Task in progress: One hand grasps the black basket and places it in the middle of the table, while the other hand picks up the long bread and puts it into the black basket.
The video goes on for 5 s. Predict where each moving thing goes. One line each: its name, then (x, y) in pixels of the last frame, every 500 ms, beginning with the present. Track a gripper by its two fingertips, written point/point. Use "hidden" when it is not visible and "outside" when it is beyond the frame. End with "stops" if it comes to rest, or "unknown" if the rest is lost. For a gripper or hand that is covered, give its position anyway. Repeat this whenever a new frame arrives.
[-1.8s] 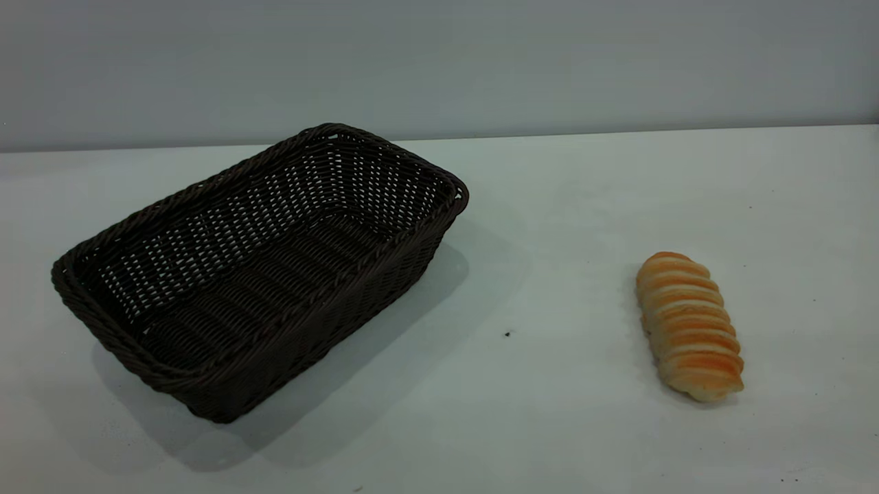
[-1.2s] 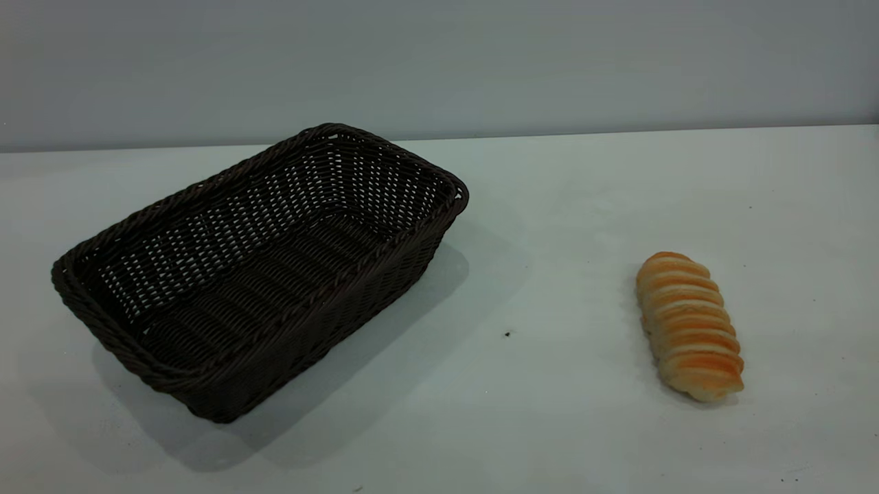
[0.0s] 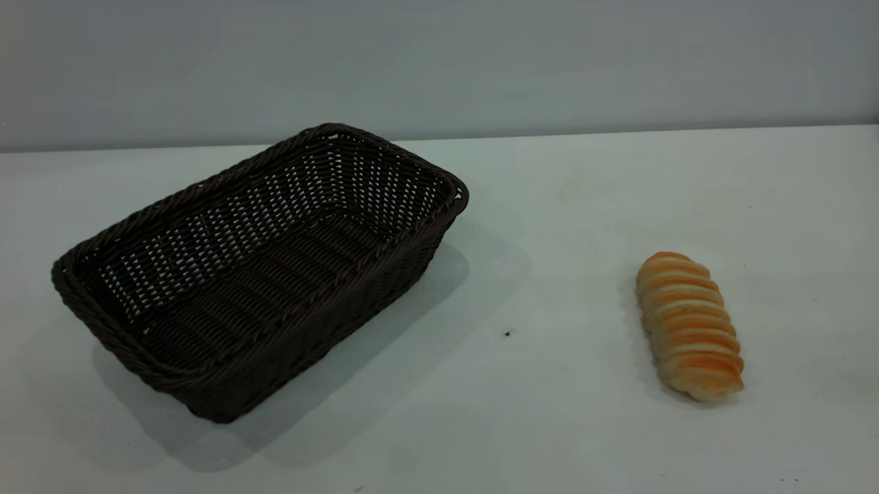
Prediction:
black wicker basket: (261, 270) (261, 270) (261, 270) (261, 270) (261, 270) (261, 270) (261, 270) (264, 269) (295, 263) (352, 283) (386, 304)
robot's left gripper: outside outside outside (122, 305)/(180, 287) (134, 311)/(188, 281) (25, 325)/(89, 300) (69, 342)/(127, 316) (121, 378)/(172, 353) (163, 344)/(181, 334) (180, 309)/(197, 306) (243, 326)/(258, 324)

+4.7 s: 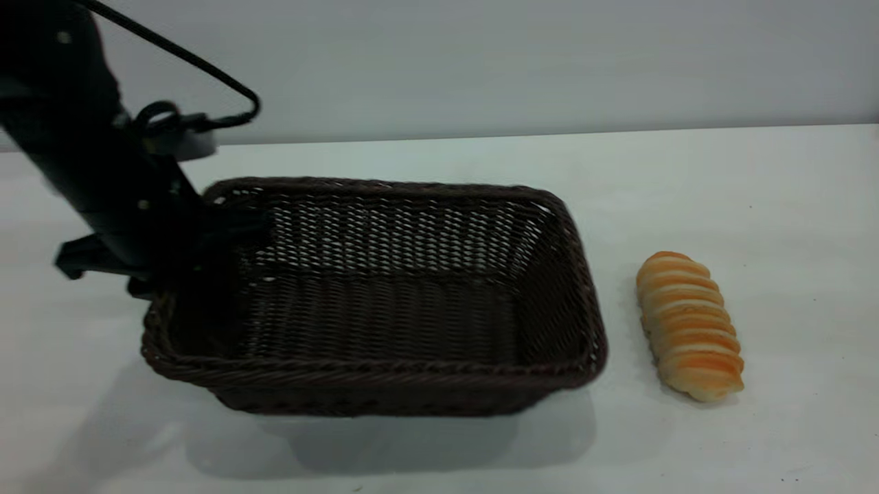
black wicker basket: (375, 298) (392, 308) (397, 313) stops
long ridged bread: (689, 327) (689, 327) (689, 327) (689, 327) (689, 327) (689, 327) (674, 258) (656, 180) (525, 304) (503, 336) (503, 338)
robot's left gripper: (219, 313)/(235, 311) (242, 328)/(257, 325) (217, 312)/(271, 300) (118, 164)/(185, 159) outside outside outside outside outside outside outside
robot's right gripper: outside outside outside outside (807, 176)/(861, 181) (698, 280)/(744, 280) (695, 337)/(712, 335) (689, 177)/(693, 177) (494, 209)/(513, 205) (584, 245)/(622, 237) outside

